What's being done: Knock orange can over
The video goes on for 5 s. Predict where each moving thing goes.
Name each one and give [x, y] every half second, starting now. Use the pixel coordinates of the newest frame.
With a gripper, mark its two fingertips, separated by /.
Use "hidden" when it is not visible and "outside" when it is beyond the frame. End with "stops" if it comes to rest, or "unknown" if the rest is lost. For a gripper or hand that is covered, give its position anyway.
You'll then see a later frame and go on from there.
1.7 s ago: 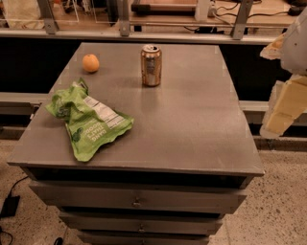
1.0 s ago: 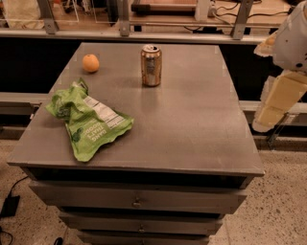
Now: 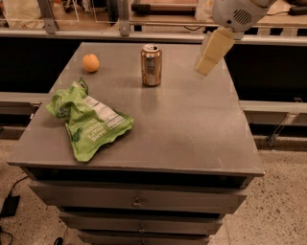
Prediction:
robot gripper: [201, 74]/[203, 13] [186, 71]/[192, 10] [161, 61]/[176, 7] [149, 57]/[167, 7] [146, 58]/[167, 12] [148, 61]/[172, 20] [149, 65]/[177, 27] [154, 67]/[184, 32] [151, 69]/[181, 36] [146, 69]/[174, 40] [143, 66]/[164, 43]

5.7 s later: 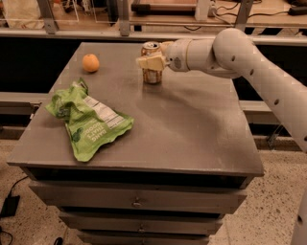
orange can: [152, 63] [154, 56] [156, 48] [160, 40] [167, 39] [169, 41] [174, 55] [180, 71] [182, 83] [182, 91] [170, 101]
robot gripper: [139, 62]/[151, 47] [140, 55]/[152, 40] [142, 48]/[153, 32] [145, 42]/[155, 25] [150, 44]/[159, 26] [152, 49]/[161, 30] [158, 64]/[166, 45] [167, 83]/[173, 63] [170, 94]/[175, 74] [172, 103]/[176, 83] [171, 110]/[177, 79]

